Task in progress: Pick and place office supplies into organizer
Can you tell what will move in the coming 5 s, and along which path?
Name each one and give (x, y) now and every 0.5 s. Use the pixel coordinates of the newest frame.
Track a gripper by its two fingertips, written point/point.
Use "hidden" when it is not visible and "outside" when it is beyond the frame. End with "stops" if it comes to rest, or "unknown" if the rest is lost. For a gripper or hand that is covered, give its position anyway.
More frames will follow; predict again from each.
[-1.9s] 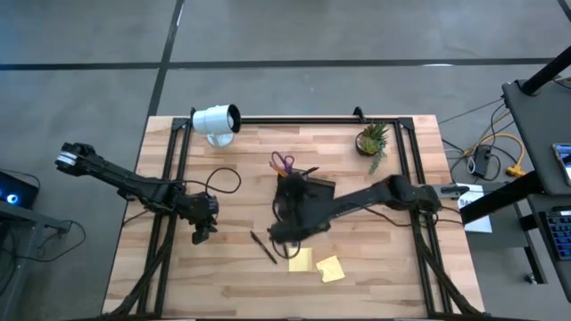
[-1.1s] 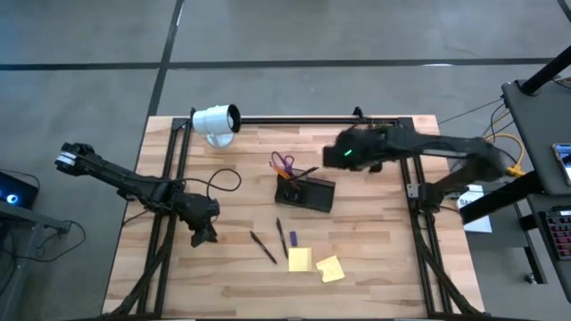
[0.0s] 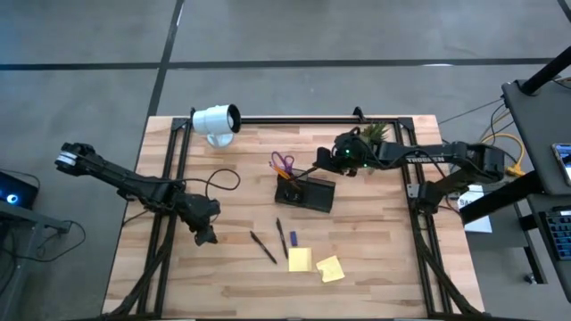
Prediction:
robot's right gripper: (313, 165)/(321, 168) (308, 168)/(316, 171) (311, 167)/(317, 168) (311, 165)/(316, 166) (310, 167)/(315, 168) (311, 168)/(314, 169) (310, 167)/(311, 168) (301, 171)/(302, 171) (302, 173)/(305, 171) (306, 184)/(317, 179) (304, 207)/(314, 199)

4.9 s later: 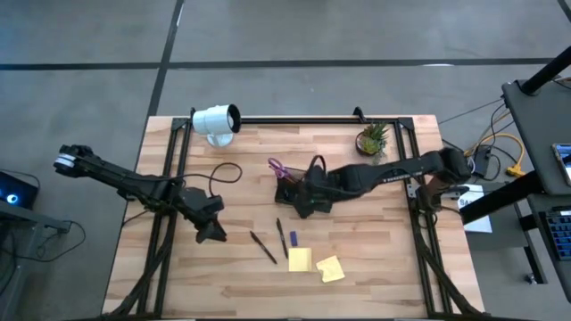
black pen: (263, 247) (263, 247) (263, 247) (263, 247) (263, 247) (261, 249) (258, 250) (257, 249) (256, 248) (255, 248) (258, 223)
robot's left gripper: (226, 237)/(226, 240) (231, 238)/(230, 242) (229, 246)/(227, 251) (225, 250)/(221, 255) (231, 249)/(227, 255) (232, 250)/(229, 255) (234, 250)/(230, 255) (242, 239)/(238, 245) (248, 238)/(243, 248) (249, 241)/(245, 247) (247, 241)/(247, 243)
robot's right gripper: (305, 200)/(316, 192) (290, 248)/(300, 239) (272, 275)/(280, 266) (265, 274)/(273, 262) (272, 268)/(277, 259) (274, 263)/(276, 260) (275, 261)/(275, 260) stops

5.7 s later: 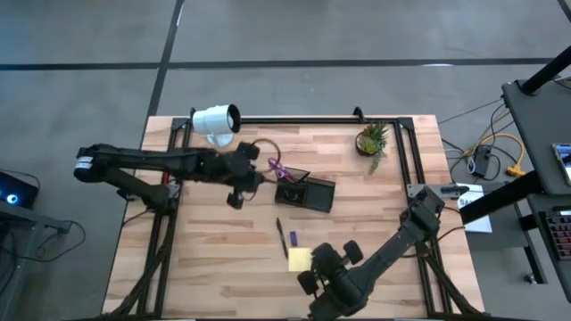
black pen: (264, 179) (274, 178) (284, 178) (286, 179) (287, 180) (287, 182) (287, 184) (291, 187) stops
robot's left gripper: (266, 177)/(265, 179) (279, 169)/(278, 171) (283, 163)/(282, 165) (280, 152)/(279, 154) (278, 158)/(277, 159) (279, 159)/(278, 160) (278, 166)/(277, 168) (286, 167)/(284, 170) (290, 170)/(287, 174) (283, 206)/(279, 211) (268, 237)/(264, 241)
robot's right gripper: (319, 254)/(320, 254) (322, 256)/(323, 255) (327, 258)/(328, 257) (329, 258)/(330, 257) (330, 257)/(330, 257) (330, 257)/(331, 257) (331, 257)/(332, 257) (331, 261)/(331, 260) (330, 262)/(330, 261) (325, 271)/(325, 270) (304, 289)/(304, 288)

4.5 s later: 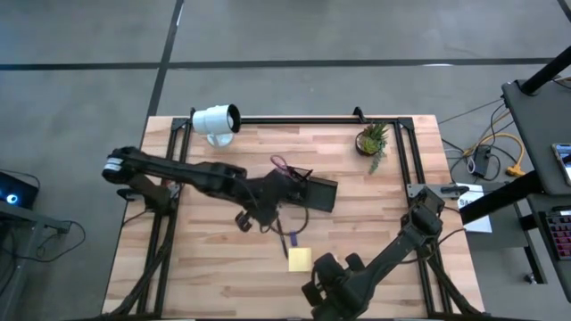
black pen: (282, 238) (282, 238) (282, 238) (282, 238) (282, 238) (282, 238) (283, 239) (272, 235) (266, 234) stops
robot's left gripper: (283, 206)/(279, 211) (268, 237)/(264, 241) (251, 270)/(246, 273) (271, 262)/(267, 265) (286, 230)/(282, 234) (285, 227)/(281, 229) (277, 231)/(275, 232) (266, 225)/(266, 225) (264, 216)/(264, 216) (261, 226)/(261, 226) (259, 224)/(259, 224)
robot's right gripper: (325, 271)/(325, 270) (304, 289)/(304, 288) (301, 308)/(302, 308) (305, 302)/(305, 301) (289, 275)/(289, 274) (288, 274)/(288, 273) (287, 271)/(288, 271) (287, 268)/(288, 268) (297, 266)/(297, 266) (276, 259)/(276, 259) (280, 252)/(281, 251)

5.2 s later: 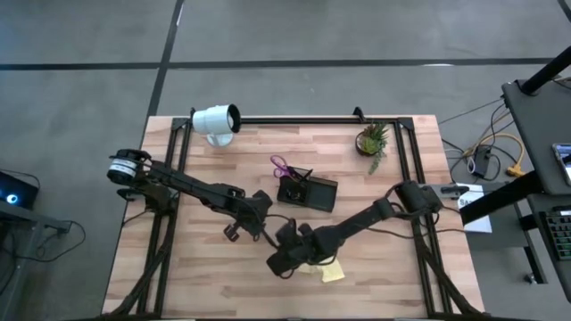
robot's left gripper: (260, 225)/(260, 225) (261, 225)/(261, 225) (262, 223)/(262, 223) (261, 216)/(261, 216) (255, 218)/(255, 218) (248, 219)/(248, 219) (251, 219)/(251, 219) (252, 217)/(252, 217) (248, 220)/(248, 220) (249, 222)/(247, 226) (251, 222)/(246, 229)

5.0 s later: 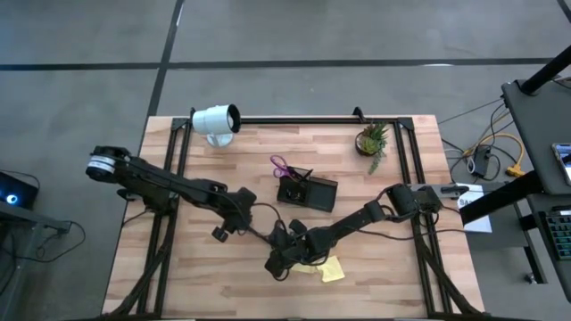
black pen: (262, 237) (262, 237) (262, 236) (263, 212) (271, 200) (287, 198) (294, 203) (297, 210) (295, 218) stops
robot's left gripper: (251, 222)/(246, 229) (252, 224)/(247, 230) (250, 226)/(249, 228) (251, 203)/(250, 205) (268, 159)/(266, 160) (278, 153)/(277, 154) (283, 162)/(281, 163) (291, 170)/(288, 171) (294, 177)/(290, 179) stops
robot's right gripper: (274, 245)/(274, 244) (274, 245)/(274, 244) (274, 245)/(274, 244) (285, 259)/(285, 258) (320, 289)/(321, 288) stops

